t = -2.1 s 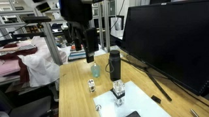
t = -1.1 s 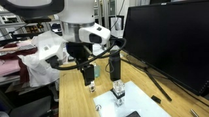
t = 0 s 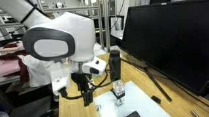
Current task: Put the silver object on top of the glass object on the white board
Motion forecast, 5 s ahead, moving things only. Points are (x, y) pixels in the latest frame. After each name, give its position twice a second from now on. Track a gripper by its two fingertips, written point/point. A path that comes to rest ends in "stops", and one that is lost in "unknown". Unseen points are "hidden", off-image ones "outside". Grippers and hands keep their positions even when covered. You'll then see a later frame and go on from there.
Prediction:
small silver lid: (98, 108) (98, 108) hidden hidden hidden hidden hidden hidden hidden (99, 102) (100, 86)
gripper: (87, 104)/(80, 91) (87, 105)/(80, 91) (91, 112)/(85, 98) (94, 113)/(86, 101) (99, 112)/(90, 102) (101, 111)/(92, 100) (99, 110)/(95, 104) (98, 108)/(96, 106) (98, 109)/(97, 107) (96, 103)/(95, 101) (98, 87)/(97, 86)

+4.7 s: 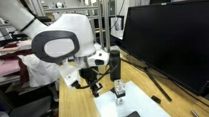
small silver lid: (98, 95) (101, 79) (103, 78) (105, 78) (110, 79) (115, 80) (121, 81) (121, 82) (120, 83) stops
gripper: (97, 95)/(95, 94) (100, 79)/(98, 79) (103, 72)/(101, 72) (107, 79)/(104, 78) (111, 80)/(109, 79) (118, 78)/(115, 77) (122, 81)/(119, 80) (123, 82)/(121, 82) (121, 83)/(119, 82) stops

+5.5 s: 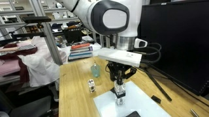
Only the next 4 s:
gripper: (121, 84)/(119, 83) (121, 84)/(119, 83) (121, 83)/(119, 82) (121, 83)/(119, 82) (121, 84)/(119, 83) (122, 85)/(117, 83) (125, 84)/(111, 80) (126, 78)/(109, 73) (126, 79)/(109, 74)

